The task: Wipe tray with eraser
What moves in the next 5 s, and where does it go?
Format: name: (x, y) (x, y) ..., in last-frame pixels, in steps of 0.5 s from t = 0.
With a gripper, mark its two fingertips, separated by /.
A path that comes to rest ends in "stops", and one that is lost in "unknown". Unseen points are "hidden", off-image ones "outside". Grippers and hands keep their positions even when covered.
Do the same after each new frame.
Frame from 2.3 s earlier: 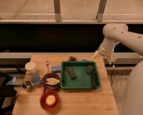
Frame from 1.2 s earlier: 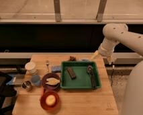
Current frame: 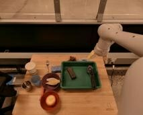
robot's right gripper: (90, 60)/(106, 62) (78, 61)/(92, 62) (76, 62)/(90, 62) (73, 67)/(87, 66) (72, 70)/(86, 68) (70, 71)/(83, 69) (65, 72)/(78, 69) (69, 73)/(82, 70) (68, 76)/(81, 72) (69, 76)/(81, 73) (68, 74)/(80, 71)

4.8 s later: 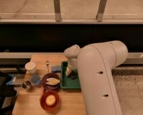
dark rectangular eraser: (71, 73) (73, 73) (74, 73) (76, 74) (78, 73) (79, 73) (76, 73) (78, 72) (78, 72) (74, 74) (79, 76)
robot's right gripper: (68, 75)/(81, 71) (68, 74)/(79, 72) (72, 73)/(76, 73) (77, 75)/(81, 75) (83, 77)/(86, 76) (77, 73)/(81, 73) (75, 73)/(78, 73) (81, 74)/(84, 74) (76, 71)/(79, 71) (72, 73)/(75, 72) (77, 76)/(81, 76)

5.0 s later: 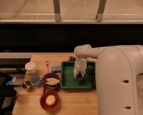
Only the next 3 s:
dark rectangular eraser: (79, 76) (77, 73) (71, 73) (78, 77) (80, 75) (74, 74) (73, 75)
robot's right gripper: (77, 76)/(81, 76) (76, 73)/(79, 73) (70, 73)/(73, 72) (76, 77)/(80, 77) (80, 76)/(83, 75) (72, 73)/(75, 72) (73, 75)/(76, 75)

